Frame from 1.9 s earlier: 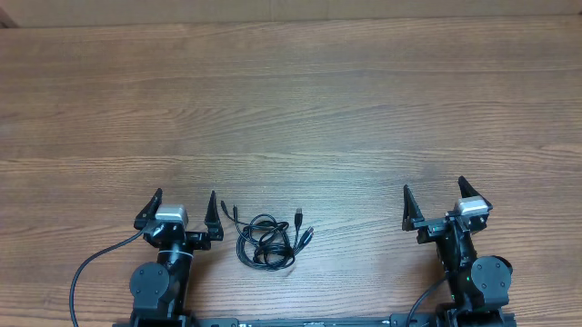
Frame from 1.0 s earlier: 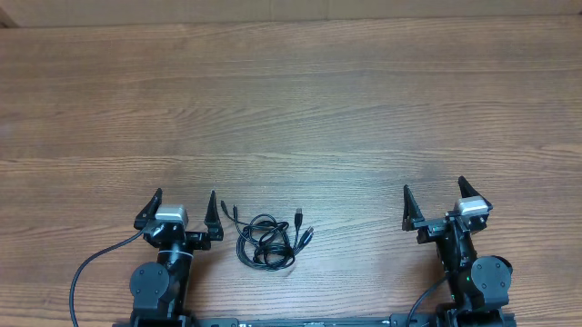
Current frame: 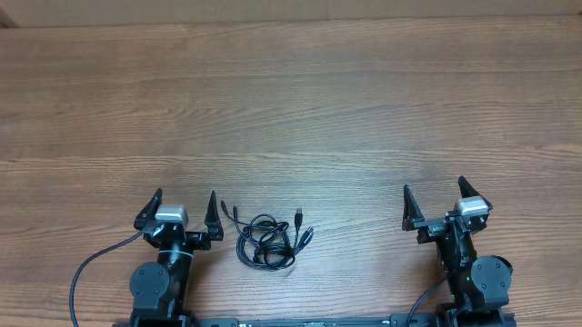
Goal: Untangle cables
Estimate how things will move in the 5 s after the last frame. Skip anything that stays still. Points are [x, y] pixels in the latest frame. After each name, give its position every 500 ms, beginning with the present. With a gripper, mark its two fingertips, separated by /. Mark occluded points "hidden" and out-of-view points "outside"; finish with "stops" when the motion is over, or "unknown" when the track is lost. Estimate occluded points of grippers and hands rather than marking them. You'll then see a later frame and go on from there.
robot's left gripper: [164, 191]/[213, 193] [164, 191]/[213, 193] [166, 188]/[215, 193] [178, 190]/[224, 198] [169, 189]/[219, 197] [190, 173]/[237, 188] [220, 171]/[260, 194] [251, 195]/[281, 221] [254, 207]/[282, 232] [264, 203]/[288, 236] [271, 205]/[293, 241]

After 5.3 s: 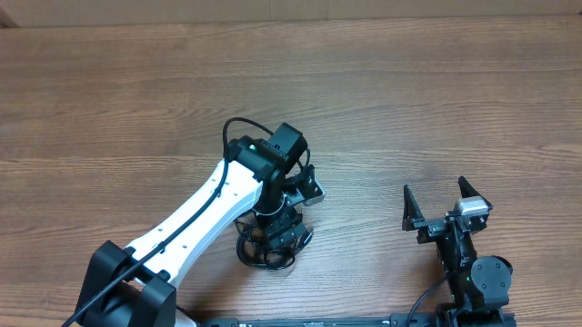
tangled black cable bundle: [267, 241] [267, 241] [267, 241] [267, 241] [267, 241] [268, 242] [281, 238] [327, 196] [344, 180] [335, 175] [333, 175]
robot's left gripper: [272, 209]/[293, 243] [271, 209]/[291, 243] [268, 224]/[284, 252] [270, 224]/[286, 251] [272, 232]/[282, 249] [273, 243]/[277, 251] [282, 248]/[282, 248] [334, 193]/[334, 193] [348, 176]/[348, 176] [333, 162]/[333, 162] [332, 164]/[332, 164]
robot's right gripper: [410, 187]/[459, 179] [410, 187]/[459, 179] [410, 187]/[459, 179] [410, 187]/[459, 179] [410, 187]/[459, 179] [410, 187]/[459, 179] [410, 187]/[459, 179] [410, 187]/[459, 179] [410, 187]/[459, 179] [410, 187]/[460, 179] [393, 196]/[435, 179]

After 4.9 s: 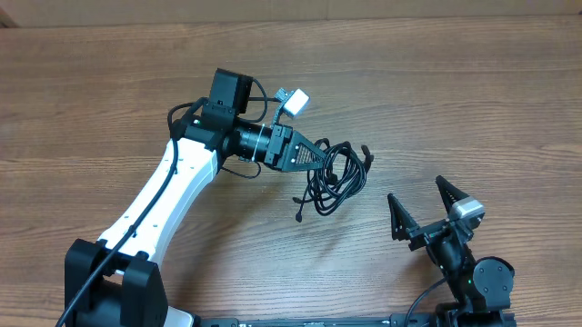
tangled black cable bundle: [335, 176] [327, 170] [316, 162] [295, 145] [296, 139] [315, 147] stops
robot's left gripper: [331, 163]/[332, 163] [323, 157]/[323, 157] [311, 147]/[311, 147] [289, 130]/[289, 130] [290, 125]/[290, 125] [308, 132]/[308, 132] stops
robot's right gripper: [394, 195]/[437, 179] [397, 198]/[439, 182] [391, 178]/[432, 162] [355, 184]/[374, 158] [348, 184]/[358, 161] [330, 189]/[336, 165] [318, 184]/[324, 168] [316, 168]/[317, 164] [315, 165]/[318, 158] [313, 162]/[318, 152] [305, 164]/[306, 162]

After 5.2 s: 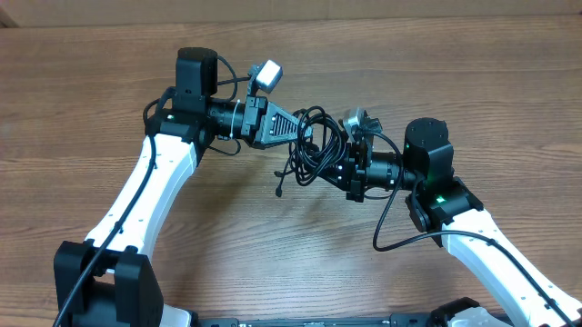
tangled black cable bundle: [316, 146] [318, 141] [321, 137] [322, 137] [323, 136] [324, 135] [317, 143] [311, 151] [330, 163] [332, 150] [333, 142]
robot's left gripper: [311, 133]/[311, 133] [305, 130]/[305, 130] [304, 128]/[304, 128] [304, 128]/[304, 128] [304, 128]/[304, 128] [304, 129]/[304, 129] [303, 128]/[303, 128] [302, 136]/[302, 136] [322, 153]/[322, 153] [331, 140]/[331, 140] [329, 139]/[329, 139]
robot's right gripper: [306, 164]/[306, 164] [308, 164]/[308, 164] [334, 154]/[334, 154] [343, 156]/[343, 156] [348, 156]/[348, 156] [363, 161]/[364, 163] [368, 160]/[371, 165] [363, 148]/[373, 155] [360, 150]/[380, 152] [355, 150]/[373, 149] [356, 155]/[371, 151]

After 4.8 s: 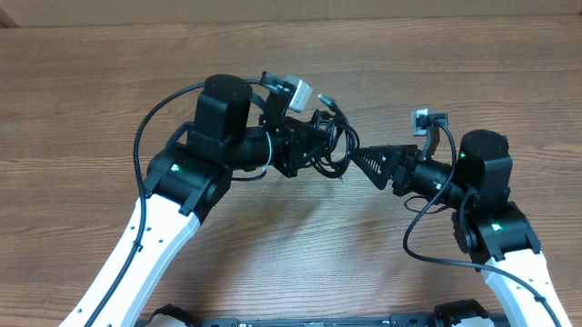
tangled black cable bundle: [334, 142] [333, 143] [345, 146] [352, 150] [353, 149] [352, 148] [345, 152] [334, 156] [339, 155] [352, 153] [359, 156]
robot's left gripper: [332, 138]/[332, 138] [333, 135]/[333, 135] [347, 133]/[347, 133] [356, 139]/[356, 139] [358, 137]/[358, 137] [364, 136]/[364, 136] [350, 139]/[350, 139] [335, 140]/[335, 140] [343, 128]/[343, 128] [352, 130]/[352, 130] [360, 136]/[361, 136]
robot's right gripper: [353, 153]/[369, 150] [361, 159]/[375, 153] [364, 165]/[381, 163] [366, 163]/[379, 160] [371, 163]/[375, 162] [373, 162]/[373, 162] [373, 162]/[373, 162] [371, 162]/[371, 162] [368, 166]/[379, 164] [365, 173]/[376, 167] [363, 179]/[363, 179]

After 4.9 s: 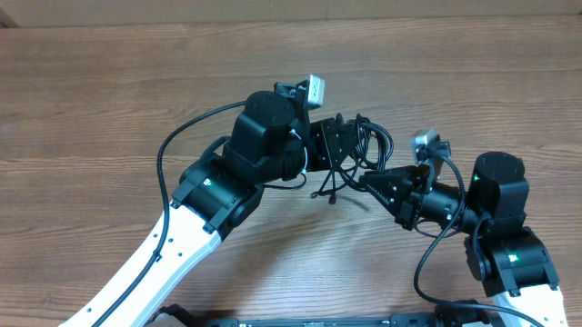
tangled black cable bundle: [360, 154] [356, 163] [348, 172] [341, 175] [339, 177] [351, 173] [352, 174] [346, 179] [339, 184] [339, 183] [348, 186]
robot's left gripper: [360, 136]/[360, 136] [348, 144]/[348, 144] [338, 148]/[338, 148] [328, 153]/[329, 152] [315, 157]/[315, 157] [331, 150]/[331, 150] [347, 150]/[347, 150] [349, 154]/[349, 154] [327, 158]/[328, 158] [323, 155]/[323, 155] [346, 162]/[346, 162]
robot's right gripper: [362, 179]/[365, 177] [361, 179]/[361, 179] [358, 182]/[358, 182] [355, 186]/[355, 186] [355, 183]/[355, 183] [355, 181]/[355, 181] [355, 181]/[355, 181] [354, 186]/[354, 186] [353, 193]/[353, 193] stops

